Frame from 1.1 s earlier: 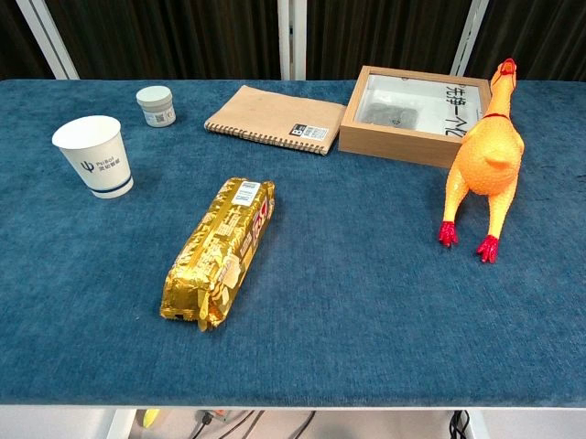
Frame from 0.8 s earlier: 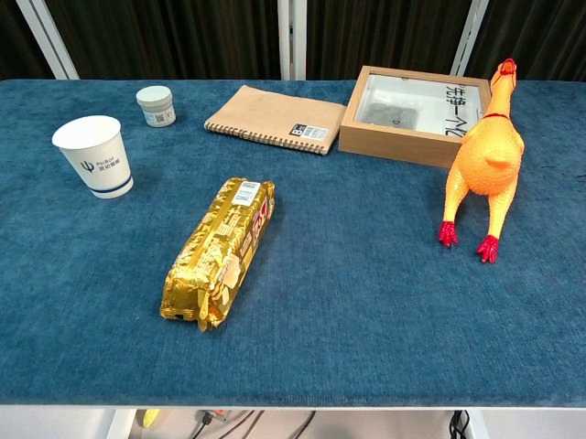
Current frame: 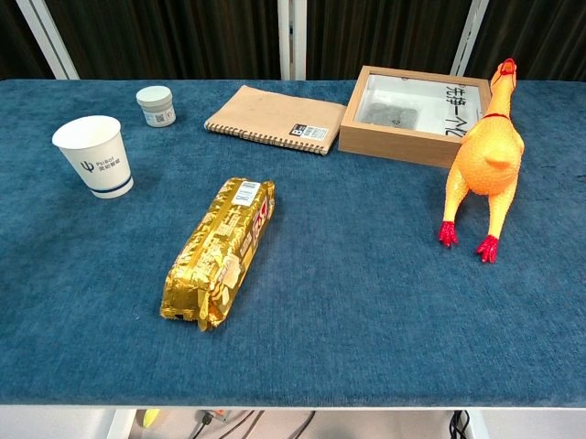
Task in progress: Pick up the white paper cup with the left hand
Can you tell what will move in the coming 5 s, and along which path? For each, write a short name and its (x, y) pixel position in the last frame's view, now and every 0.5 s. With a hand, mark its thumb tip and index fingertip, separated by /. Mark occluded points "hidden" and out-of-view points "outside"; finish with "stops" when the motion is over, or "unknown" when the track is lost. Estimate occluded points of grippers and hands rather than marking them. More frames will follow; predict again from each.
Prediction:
white paper cup: (97, 156) (97, 156) (98, 156) (100, 155) (114, 144) (121, 127) (116, 159) (114, 162) stops
left robot hand: outside (113, 169)/(178, 86) (96, 177)/(157, 116) (87, 176)/(130, 136) (105, 163)/(136, 126) (120, 150)/(137, 107) (118, 176)/(138, 125) (113, 174)/(144, 106) (114, 193)/(150, 141) (144, 193)/(176, 145) (138, 190)/(161, 156)

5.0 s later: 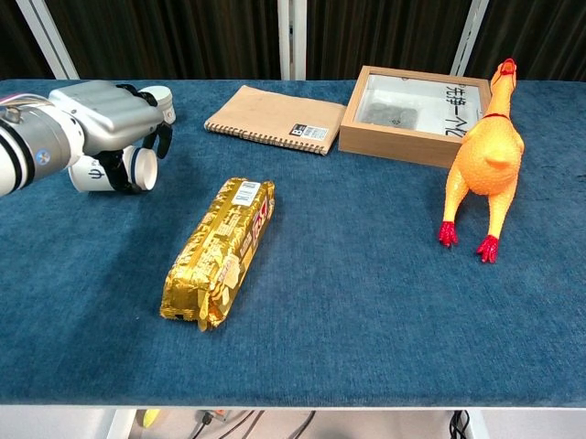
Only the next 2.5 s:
white paper cup: (112, 166) (136, 149) (154, 124) (133, 138) (138, 151) (125, 158)
left robot hand: (138, 190)/(161, 156) (166, 166)/(181, 130) (176, 119)/(181, 84) (145, 129)/(148, 94) (142, 142)/(144, 89) (101, 104)/(84, 3)

